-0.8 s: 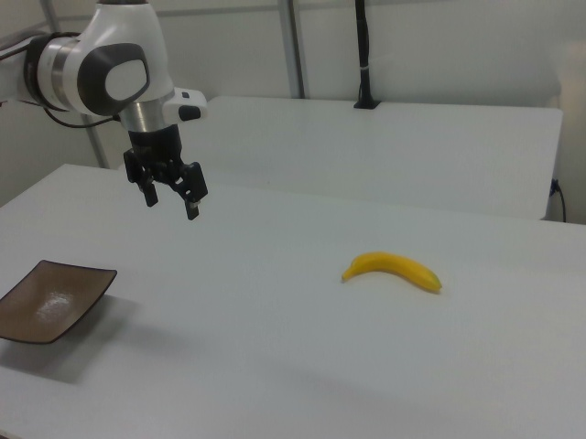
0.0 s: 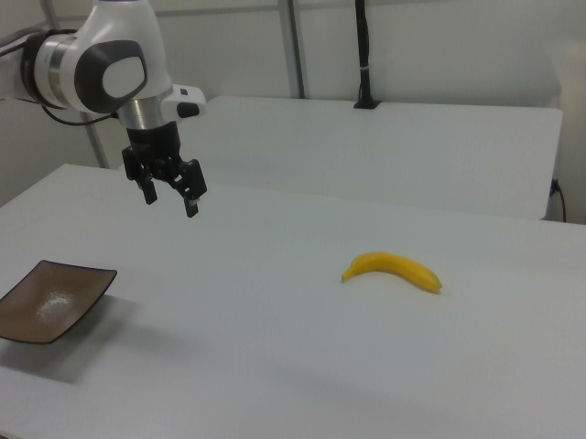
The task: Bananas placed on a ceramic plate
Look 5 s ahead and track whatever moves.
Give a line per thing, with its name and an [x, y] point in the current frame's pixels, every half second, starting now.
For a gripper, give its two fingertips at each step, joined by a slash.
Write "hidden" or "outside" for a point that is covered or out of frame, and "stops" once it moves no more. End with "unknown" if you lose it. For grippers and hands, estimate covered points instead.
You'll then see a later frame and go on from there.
yellow banana: [393, 265] [393, 265] [393, 265] [393, 265] [393, 265] [393, 265] [393, 265] [398, 267] [405, 269] [402, 255] [397, 238]
gripper: [192, 213]/[155, 202] [192, 214]/[154, 202] [200, 217]/[163, 204] [249, 216]/[216, 199] [315, 234]/[292, 208] [367, 243]/[354, 209] [397, 260]/[393, 223] [409, 282]/[404, 245] [413, 276]/[410, 258] [413, 271]/[410, 258] [411, 247]/[408, 235]

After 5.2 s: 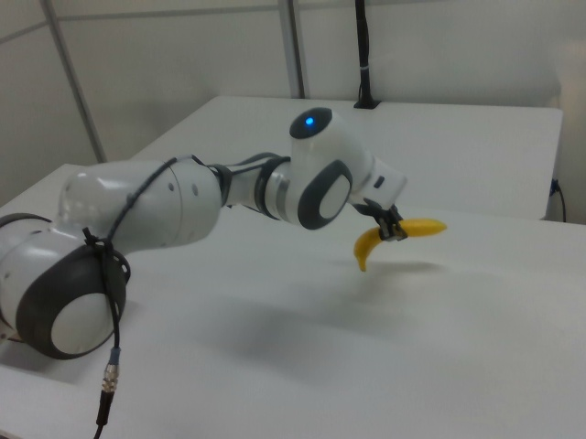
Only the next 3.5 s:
yellow banana: [396, 231] [332, 223] [266, 220] [192, 228] [117, 235] [84, 255] [65, 279] [46, 304]
gripper: [403, 237]/[400, 224] [347, 229]/[343, 219] [271, 217]/[265, 210] [187, 223]/[180, 217] [118, 240]/[110, 236] [62, 261]/[51, 259] [69, 253]/[40, 249] [126, 225]/[88, 229]

